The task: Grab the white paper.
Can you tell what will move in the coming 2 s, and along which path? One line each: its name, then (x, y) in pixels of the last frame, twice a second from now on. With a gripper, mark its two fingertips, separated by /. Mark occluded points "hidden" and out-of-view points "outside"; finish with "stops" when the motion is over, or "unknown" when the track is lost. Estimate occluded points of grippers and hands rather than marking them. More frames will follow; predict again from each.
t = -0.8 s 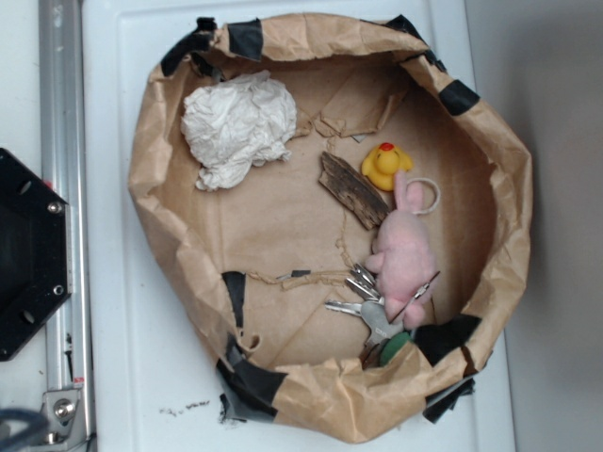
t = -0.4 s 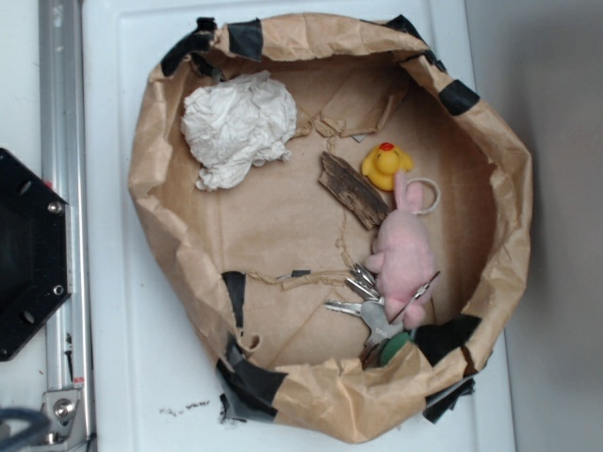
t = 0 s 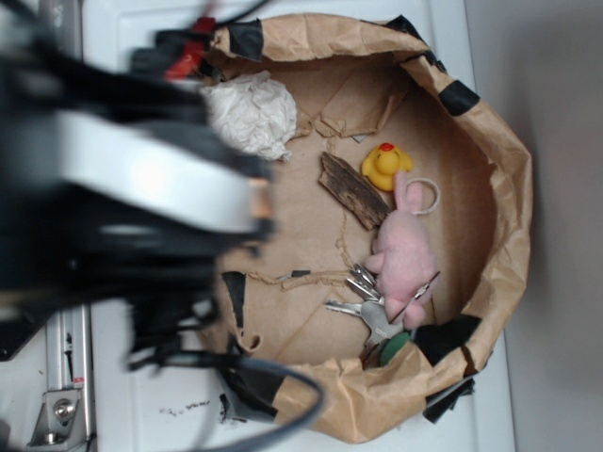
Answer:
black robot gripper: (146, 344)/(160, 66) (282, 255)/(301, 63) (258, 247)/(278, 69) (233, 240)/(254, 76) (219, 235)/(240, 80)

